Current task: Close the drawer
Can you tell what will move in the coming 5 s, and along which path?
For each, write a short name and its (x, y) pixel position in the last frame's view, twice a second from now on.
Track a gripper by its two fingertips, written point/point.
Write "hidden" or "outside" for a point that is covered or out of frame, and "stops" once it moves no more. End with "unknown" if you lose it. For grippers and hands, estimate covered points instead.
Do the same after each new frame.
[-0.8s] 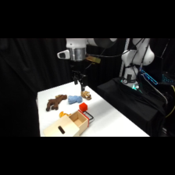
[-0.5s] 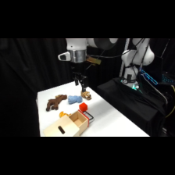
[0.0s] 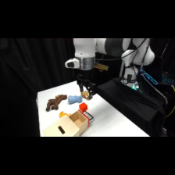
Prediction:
black robot gripper: (82, 92)/(90, 99) (85, 98)/(95, 106) (88, 103)/(97, 111) (88, 108)/(96, 115) (86, 112)/(94, 119) (85, 115)/(94, 123) (87, 116)/(95, 124) (87, 116)/(96, 125) (87, 119)/(96, 127) (86, 119)/(95, 128) (83, 121)/(92, 129)

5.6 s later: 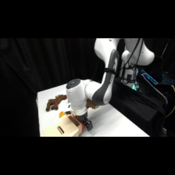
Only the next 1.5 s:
wooden drawer with red front and black handle: (72, 126) (68, 128) stops
black robot gripper: (80, 122)/(88, 131) (74, 126)/(83, 135) (74, 125)/(82, 134) (74, 119)/(82, 128)

